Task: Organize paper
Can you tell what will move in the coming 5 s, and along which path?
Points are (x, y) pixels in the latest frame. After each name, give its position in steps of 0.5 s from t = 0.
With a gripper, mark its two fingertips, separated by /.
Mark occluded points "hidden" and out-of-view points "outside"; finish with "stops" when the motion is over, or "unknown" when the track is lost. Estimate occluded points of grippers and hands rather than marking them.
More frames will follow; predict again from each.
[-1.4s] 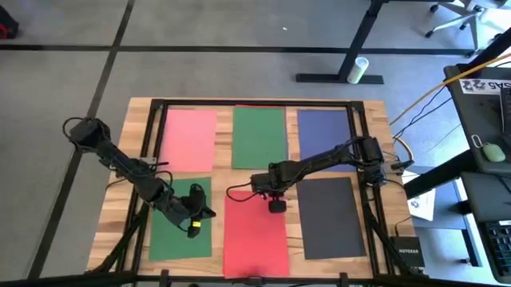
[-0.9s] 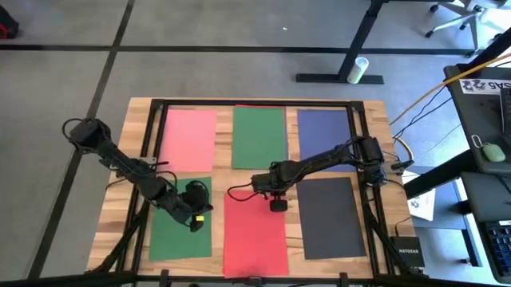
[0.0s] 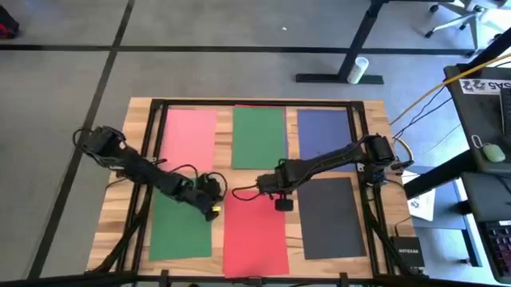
left gripper: (223, 200)/(223, 198) (224, 199)/(224, 196) (225, 197)/(224, 195) (226, 195)/(225, 193) (226, 195)/(225, 193) (226, 195)/(225, 193) (227, 196)/(226, 193) (225, 200)/(224, 198) (220, 210)/(220, 208) (215, 217)/(215, 215) (214, 218)/(214, 216)
right gripper: (271, 199)/(270, 196) (263, 197)/(262, 194) (255, 195)/(254, 192) (248, 192)/(246, 190) (248, 193)/(246, 190) (248, 193)/(246, 191) (247, 192)/(245, 190) (245, 188)/(244, 185) (245, 180)/(243, 176) (243, 174)/(242, 170) (243, 171)/(242, 167)

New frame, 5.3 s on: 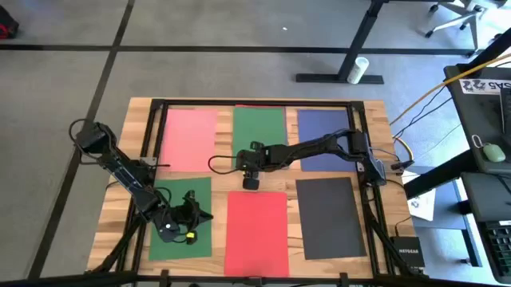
green paper sheet: (259, 138) (255, 144) (252, 149) (239, 166) (220, 191) (212, 201) (207, 207) (204, 211) (204, 211) (201, 213) (197, 216)
left gripper: (213, 218)/(213, 215) (214, 217)/(214, 215) (215, 216)/(215, 214) (202, 218)/(202, 215) (181, 220)/(181, 218) (177, 219)/(177, 217) (177, 218)/(177, 215) (178, 216)/(178, 213) (181, 213)/(181, 210) stops
right gripper: (244, 170)/(243, 167) (241, 176)/(240, 174) (238, 183)/(237, 181) (227, 196)/(226, 194) (211, 214)/(210, 212) (199, 223)/(198, 221) (188, 230)/(188, 227) (191, 224)/(190, 221) (213, 201)/(211, 197) (218, 192)/(216, 187) (218, 185)/(218, 180)

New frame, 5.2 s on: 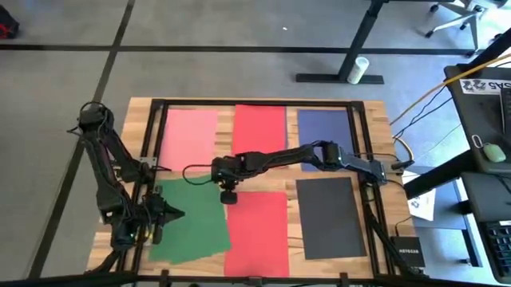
green paper sheet: (195, 217) (195, 217) (193, 217) (191, 219) (188, 220) (186, 220) (185, 221) (183, 220) stops
left gripper: (185, 214)/(185, 212) (201, 216)/(201, 214) (210, 219)/(210, 216) (214, 222)/(214, 219) (217, 224)/(217, 221) (219, 230)/(219, 227) (219, 236)/(219, 234) (208, 247)/(208, 244) (194, 259)/(194, 256) (186, 261)/(186, 258) (197, 259)/(197, 256)
right gripper: (219, 183)/(218, 178) (234, 191)/(232, 186) (245, 199)/(243, 194) (253, 208)/(251, 203) (261, 217)/(259, 212) (264, 220)/(263, 216) stops

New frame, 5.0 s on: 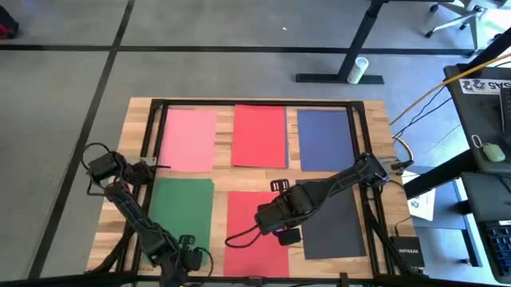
left gripper: (197, 259)/(197, 256) (198, 260)/(198, 257) (196, 257)/(196, 254) (196, 256)/(196, 253) (194, 254)/(194, 251) (196, 251)/(196, 247) (199, 247)/(199, 244) (202, 243)/(202, 240) (207, 239)/(207, 235) (223, 222)/(223, 219) (225, 208)/(225, 204)
right gripper: (265, 220)/(263, 216) (265, 220)/(263, 216) (265, 220)/(263, 216) (265, 220)/(263, 216) (265, 220)/(263, 216) (266, 221)/(264, 217) (267, 223)/(265, 219) (268, 224)/(267, 220) (269, 224)/(268, 221) (272, 228)/(271, 224) (276, 206)/(275, 203)

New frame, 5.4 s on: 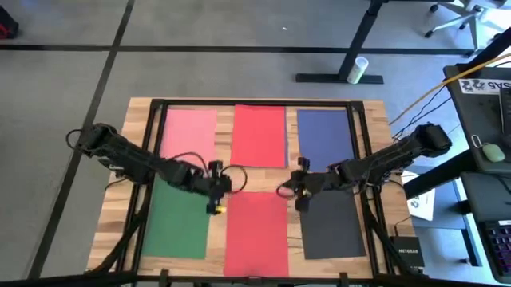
red paper sheet: (259, 136) (259, 136) (259, 136) (256, 141) (253, 147) (249, 158) (239, 186) stops
left gripper: (227, 187)/(227, 183) (232, 167)/(232, 161) (236, 165)/(236, 160) (237, 171)/(237, 167) (237, 178)/(237, 175) (235, 191)/(235, 188) (224, 223)/(223, 219) (223, 189)/(221, 185) (231, 158)/(231, 155) (240, 144)/(241, 142) (244, 154)/(246, 153)
right gripper: (283, 186)/(282, 183) (284, 165)/(284, 163) (284, 164)/(284, 162) (285, 164)/(285, 162) (286, 164)/(286, 161) (287, 164)/(287, 162) (287, 167)/(287, 165) (283, 171)/(283, 169) stops

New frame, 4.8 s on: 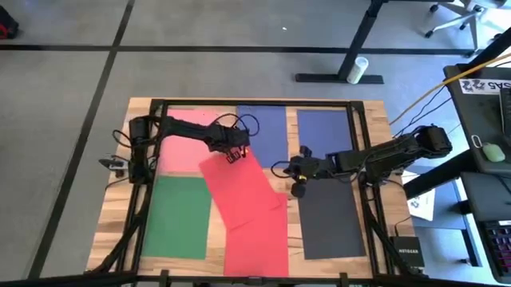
red paper sheet: (239, 186) (240, 191) (243, 197) (243, 205) (243, 212) (244, 214) (245, 216) (246, 222) (247, 223) (248, 226) (249, 228)
blue paper sheet: (261, 136) (262, 137) (263, 139) (265, 140) (267, 142) stops
left gripper: (243, 151)/(244, 149) (247, 159)/(248, 158) (248, 164)/(250, 163) (251, 169)/(253, 167) (254, 173)/(256, 171) (255, 175)/(257, 173) (257, 177)/(258, 175) (259, 183)/(261, 182) (252, 188)/(254, 187) (250, 191)/(251, 189) (249, 193)/(250, 191)

